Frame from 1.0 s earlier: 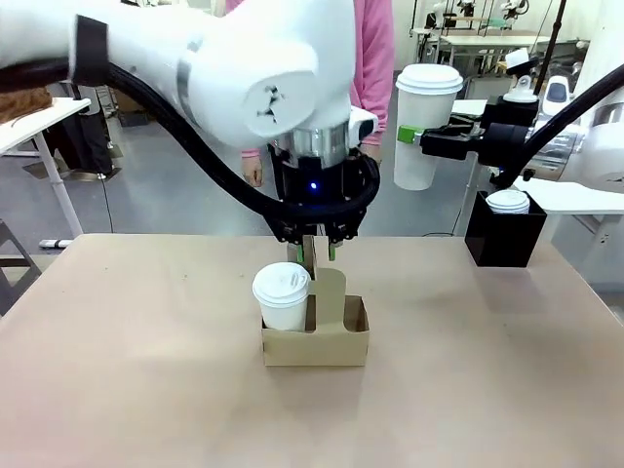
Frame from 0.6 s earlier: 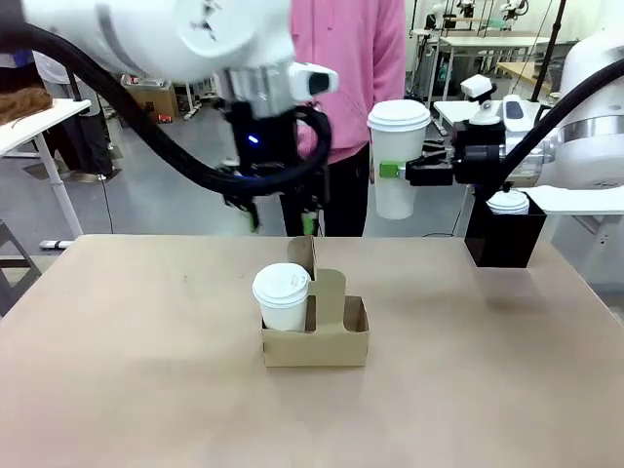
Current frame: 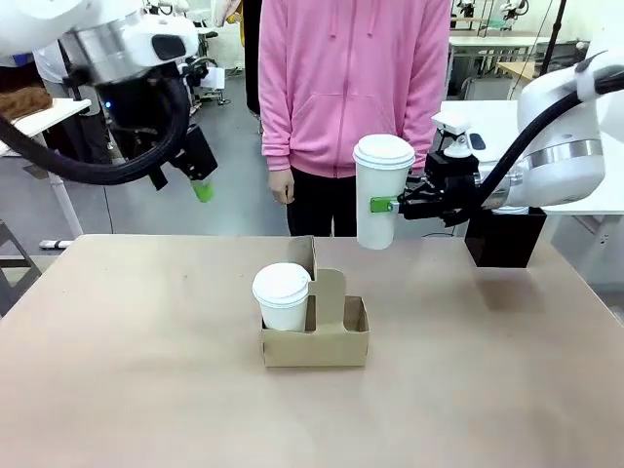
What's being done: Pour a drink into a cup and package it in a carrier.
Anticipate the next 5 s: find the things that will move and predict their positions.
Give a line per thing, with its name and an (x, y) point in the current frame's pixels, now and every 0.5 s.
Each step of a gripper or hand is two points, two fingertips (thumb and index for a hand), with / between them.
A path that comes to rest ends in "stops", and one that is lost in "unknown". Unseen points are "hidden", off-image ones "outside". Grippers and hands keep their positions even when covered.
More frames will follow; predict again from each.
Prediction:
white lidded paper cup: (380, 191) (384, 190) (371, 223) (353, 247) (347, 266) (345, 284) (345, 298) (347, 300) (343, 304) stops
hand on the left: (292, 200)/(286, 204) (290, 227)/(284, 231) (266, 237)/(259, 243) (272, 241)/(265, 247) (280, 239)/(273, 245) (289, 235)/(282, 241) stops
hand on the right: (406, 190)/(409, 197) (400, 193)/(405, 200) (394, 205)/(399, 212) (395, 206)/(400, 213) (401, 215)/(405, 222) (409, 226)/(411, 233) (409, 226)/(412, 234) (409, 227)/(411, 234) (408, 227)/(409, 234) stops
robot's left gripper: (211, 196)/(168, 185) (209, 205)/(169, 193) (168, 225)/(143, 212) (146, 249)/(133, 230) (128, 270)/(121, 249) stops
robot's right gripper: (356, 188)/(369, 205) (358, 188)/(374, 206) (341, 219)/(366, 242) (321, 248)/(345, 269) (323, 265)/(348, 286) (319, 284)/(344, 305) (319, 302)/(345, 324) (320, 303)/(348, 329) (333, 288)/(363, 318) (398, 251)/(422, 279) (500, 233)/(511, 248)

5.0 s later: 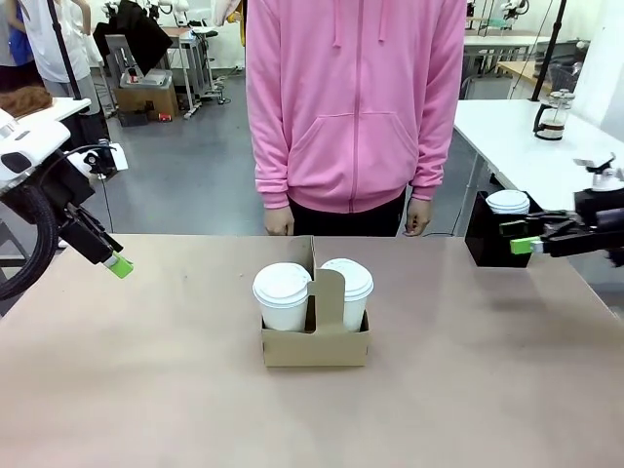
white lidded paper cup: (343, 304) (343, 304) (343, 304) (342, 294) (341, 278) (340, 261) (358, 230) (389, 190) hidden (516, 118) (556, 119)
white lidded paper cup: (284, 308) (284, 308) (284, 308) (285, 299) (286, 284) (287, 269) (321, 240) (376, 201) (468, 147) (530, 123) (550, 122)
brown cardboard cup carrier: (315, 318) (315, 318) (315, 318) (315, 309) (314, 293) (314, 277) (340, 247) (383, 207) (461, 155) (520, 129) (553, 127)
hand on the left: (292, 234)/(286, 239) (300, 225)/(295, 231) (309, 216)/(304, 223) (315, 211)/(308, 218) (317, 209)/(309, 217) (320, 207)/(310, 215) (348, 185)/(339, 194) (394, 149)/(386, 159) (479, 104)/(472, 112) (543, 85)/(540, 93) (576, 87)/(582, 92)
hand on the right: (407, 228)/(406, 235) (407, 229)/(406, 235) (407, 230)/(406, 235) (406, 228)/(406, 233) (406, 224)/(405, 230) (405, 221)/(404, 227) outside outside (392, 175)/(389, 181) outside outside
robot's right gripper: (500, 233)/(511, 248) (522, 249)/(526, 261) stops

